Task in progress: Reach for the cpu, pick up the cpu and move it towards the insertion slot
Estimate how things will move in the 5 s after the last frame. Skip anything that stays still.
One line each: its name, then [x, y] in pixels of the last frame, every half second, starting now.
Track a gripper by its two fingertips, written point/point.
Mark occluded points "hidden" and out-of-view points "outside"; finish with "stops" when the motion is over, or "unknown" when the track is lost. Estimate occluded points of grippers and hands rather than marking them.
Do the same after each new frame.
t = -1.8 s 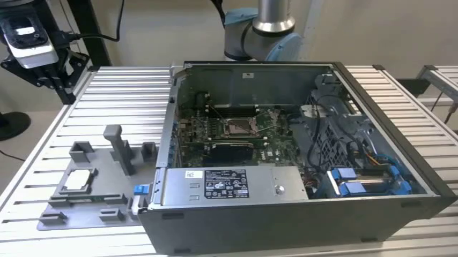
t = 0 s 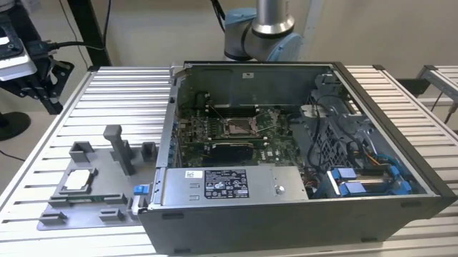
black two-finger gripper: [54, 112]/[59, 111] [52, 113]/[58, 111] [50, 114]/[56, 112] [44, 113]/[59, 112] [34, 111]/[66, 110] [27, 110]/[71, 109] [28, 111]/[71, 110] [29, 114]/[72, 114] [31, 118]/[74, 117] [32, 123]/[74, 122] [33, 127]/[75, 126]

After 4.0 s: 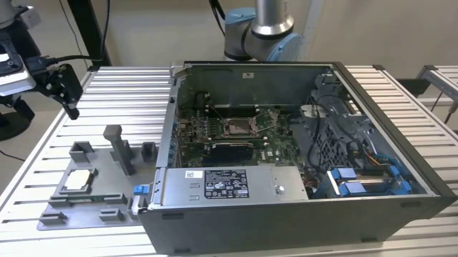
black two-finger gripper: [31, 118]/[74, 117] [32, 123]/[74, 122] [33, 127]/[75, 126] [35, 131]/[76, 130] [37, 135]/[78, 133] [38, 138]/[79, 137] [40, 142]/[81, 141] [42, 146]/[82, 144] [44, 150]/[83, 148] [46, 153]/[85, 151] [47, 157]/[86, 155]

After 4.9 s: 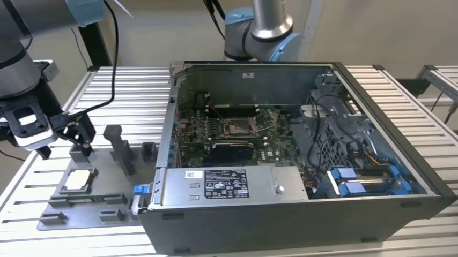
black two-finger gripper: [47, 156]/[86, 154] [49, 159]/[87, 157] [50, 162]/[88, 160] [51, 165]/[89, 163] [53, 168]/[90, 166] [54, 171]/[91, 169] [55, 174]/[91, 171] [57, 177]/[92, 174] [58, 180]/[92, 177] stops

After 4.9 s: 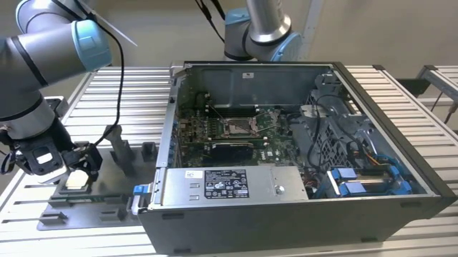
silver square CPU: [77, 179] [77, 179] [77, 179] [77, 179] [77, 179] [76, 179] [76, 178] [75, 177] [72, 174] [68, 168] [63, 161]
black two-finger gripper: [60, 182]/[93, 179] [61, 182]/[93, 179] [61, 182]/[92, 179] [63, 182]/[91, 180] [65, 182]/[89, 181] [65, 182]/[88, 180] [64, 181]/[88, 179] [63, 180]/[87, 178] [61, 178]/[85, 175] [57, 172]/[81, 169] [51, 166]/[77, 163]

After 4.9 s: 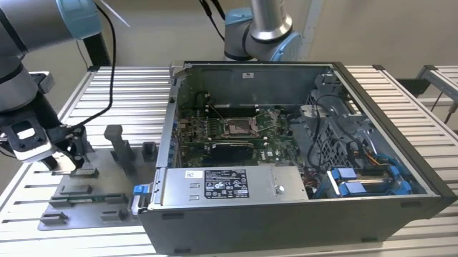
silver square CPU: [64, 163] [58, 156] [53, 149] [48, 143] [41, 134] [35, 126] [29, 119] stops
black two-finger gripper: [52, 167]/[78, 164] [47, 160]/[73, 157] [41, 153]/[68, 150] [35, 146]/[63, 143] [28, 137]/[57, 135] [21, 129]/[52, 127] [15, 122]/[47, 120] stops

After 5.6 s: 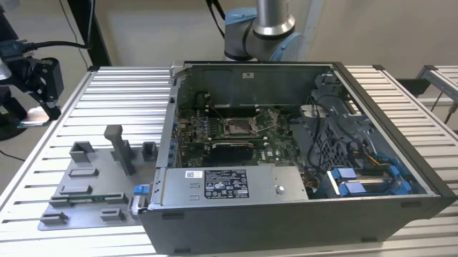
silver square CPU: [35, 116] [44, 116] [57, 115] [70, 115] [83, 114] [94, 114] [106, 114] [117, 114] [128, 113] [139, 113] [150, 113]
black two-finger gripper: [21, 119]/[53, 117] [31, 119]/[62, 116] [44, 119]/[73, 116] [57, 118]/[86, 116] [70, 118]/[99, 116] [82, 118]/[110, 116] [93, 117]/[121, 116] [104, 117]/[132, 116] [115, 117]/[143, 115] [126, 117]/[154, 115] [137, 116]/[165, 115]

